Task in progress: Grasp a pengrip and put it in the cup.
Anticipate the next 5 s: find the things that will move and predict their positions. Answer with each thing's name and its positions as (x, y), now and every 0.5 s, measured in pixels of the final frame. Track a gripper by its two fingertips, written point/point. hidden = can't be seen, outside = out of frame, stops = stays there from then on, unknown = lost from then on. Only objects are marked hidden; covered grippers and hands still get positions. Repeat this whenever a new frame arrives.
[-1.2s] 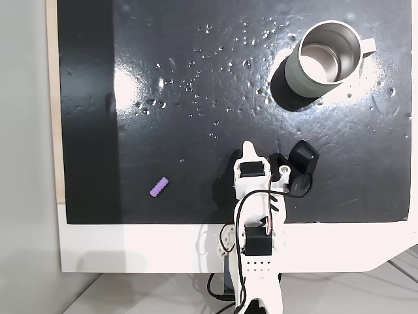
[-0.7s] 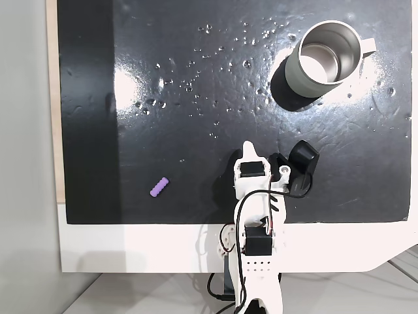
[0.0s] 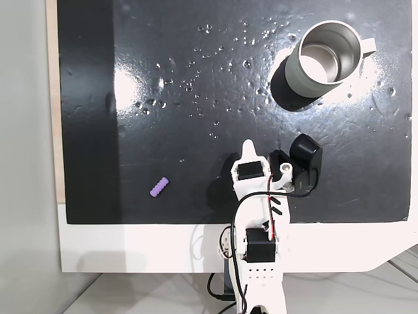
gripper: (253, 141)/(253, 141) (234, 136)/(234, 136) (206, 141)/(206, 141) (196, 133)/(196, 133) (187, 144)/(187, 144) (171, 157)/(171, 157) (172, 179)/(167, 154) (171, 191)/(163, 164) (161, 191)/(153, 172) (161, 192)/(160, 191) (169, 171)/(168, 170)

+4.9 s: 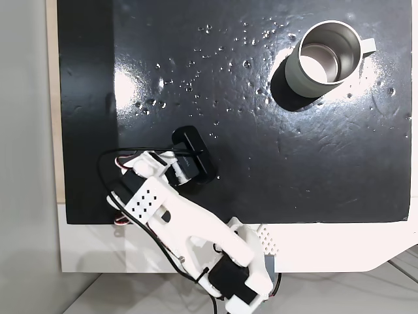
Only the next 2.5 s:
gripper: (161, 177)/(161, 176) (225, 129)/(225, 128) (300, 84)/(300, 83) (325, 55)/(325, 53) (329, 57)/(329, 51) (336, 58)/(334, 19)

